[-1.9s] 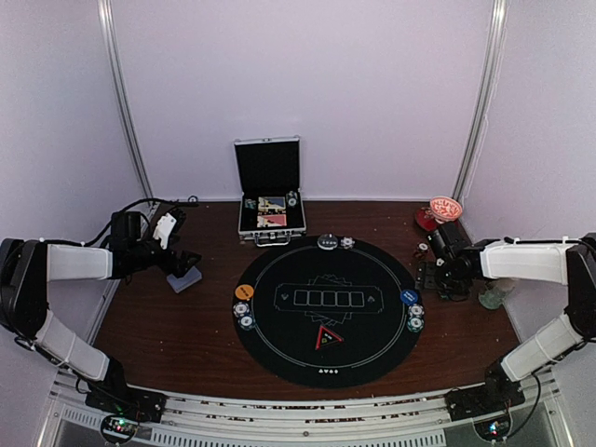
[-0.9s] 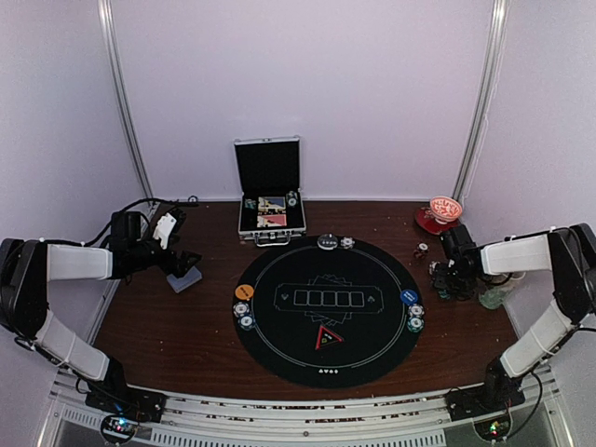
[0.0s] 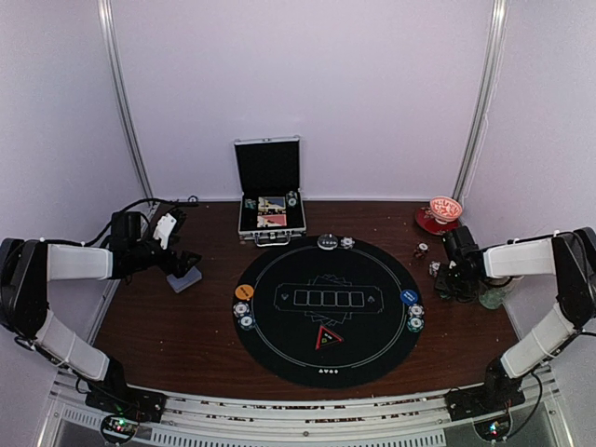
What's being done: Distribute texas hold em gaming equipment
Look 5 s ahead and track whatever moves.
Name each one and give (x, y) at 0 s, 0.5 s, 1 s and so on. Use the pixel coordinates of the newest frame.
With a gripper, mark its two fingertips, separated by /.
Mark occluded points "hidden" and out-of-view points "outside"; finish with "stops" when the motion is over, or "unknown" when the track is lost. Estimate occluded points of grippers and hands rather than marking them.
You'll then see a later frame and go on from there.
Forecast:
green poker chip stack: (445, 291) hidden hidden hidden hidden hidden hidden hidden (360, 246) stops
robot's right gripper: (439, 284)/(453, 289) (438, 286)/(452, 291) (438, 287)/(450, 290) (423, 258)/(436, 261) (369, 242)/(382, 243) (357, 240)/(369, 241) (355, 241)/(366, 242) (353, 240)/(367, 241) (357, 232)/(379, 233) (400, 248)/(434, 251) (409, 243)/(438, 249)

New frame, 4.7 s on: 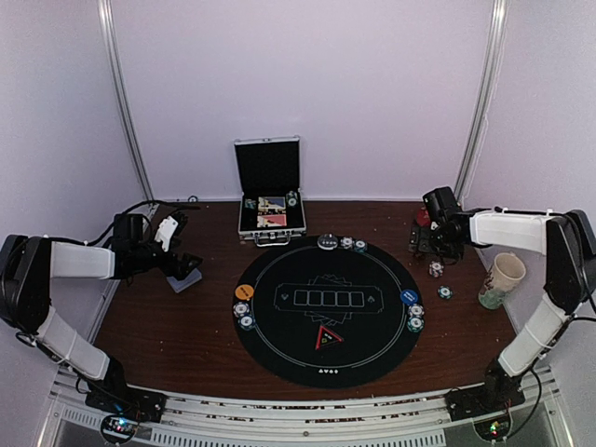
robot's right gripper: (413, 243)/(445, 249) (410, 243)/(436, 250) (414, 242)/(434, 247) (415, 243)/(432, 248) (416, 244)/(430, 247) (416, 244)/(429, 247) (416, 244)/(428, 247) (417, 239)/(428, 242) (401, 250)/(414, 252) (380, 316)/(395, 315) (395, 335)/(410, 335)

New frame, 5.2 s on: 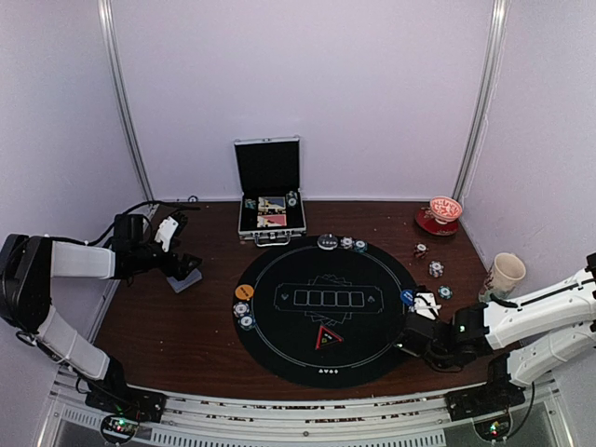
robot's right gripper: (398, 333)/(413, 334) (400, 336)/(415, 336) (396, 336)/(416, 335) (389, 292)/(421, 296) (413, 229)/(445, 238) (412, 234)/(437, 240) (412, 241)/(434, 246) (413, 244)/(430, 248) (413, 247)/(427, 250) (416, 247)/(427, 250) (415, 235)/(427, 238)

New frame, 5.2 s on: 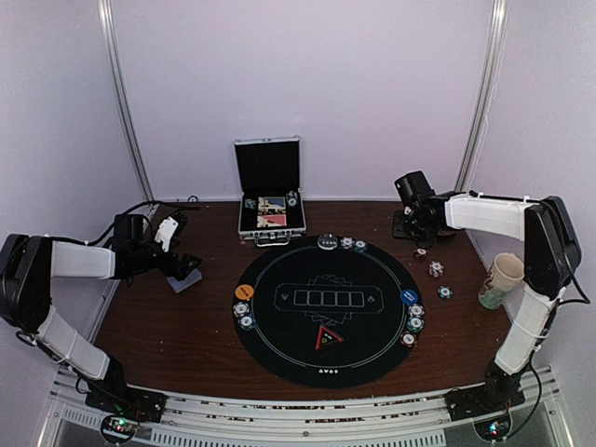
robot's right gripper: (397, 230)/(410, 232) (308, 277)/(322, 272) (249, 327)/(262, 319) (245, 340)/(256, 331) (242, 343)/(255, 333) (245, 335)/(271, 316) (347, 240)/(380, 237) (397, 238)/(425, 240) (415, 246)/(438, 250) (412, 246)/(432, 250) (413, 247)/(429, 251)

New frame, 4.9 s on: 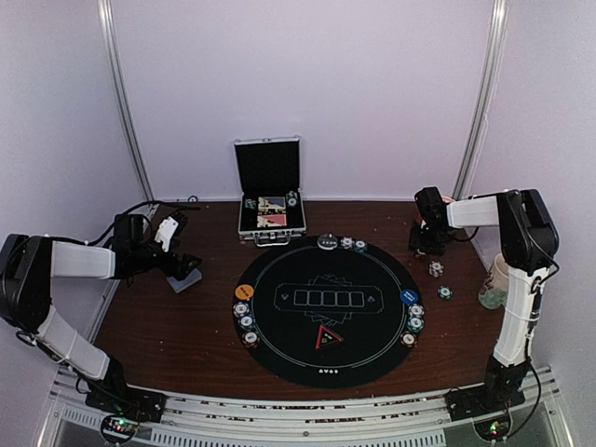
robot's right gripper: (413, 247)/(429, 251) (413, 248)/(427, 252) (414, 249)/(426, 251) (411, 240)/(423, 243) (382, 241)/(394, 242) (366, 242)/(377, 242) stops

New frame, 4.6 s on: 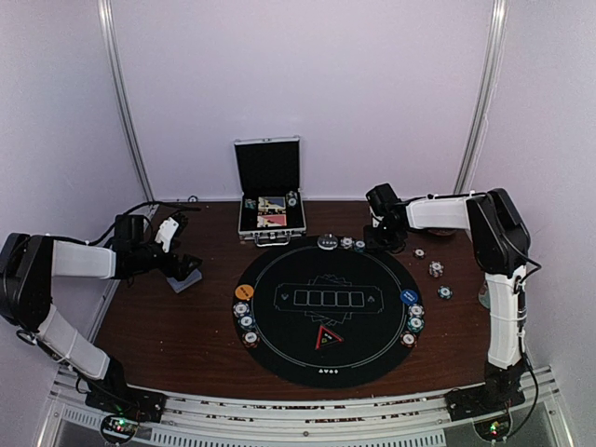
robot's left gripper: (180, 245)/(201, 262) (180, 245)/(201, 262) (180, 245)/(201, 262) (180, 245)/(201, 262) (177, 235)/(193, 259) (173, 261)/(186, 283) (173, 266)/(187, 287) (173, 268)/(187, 288) (176, 269)/(188, 289) (179, 272)/(188, 289) (181, 270)/(190, 288)
robot's right gripper: (368, 245)/(380, 245) (367, 245)/(381, 245) (366, 234)/(391, 234) (371, 244)/(406, 240) (376, 258)/(412, 254) (350, 272)/(386, 263) (344, 275)/(381, 266) stops

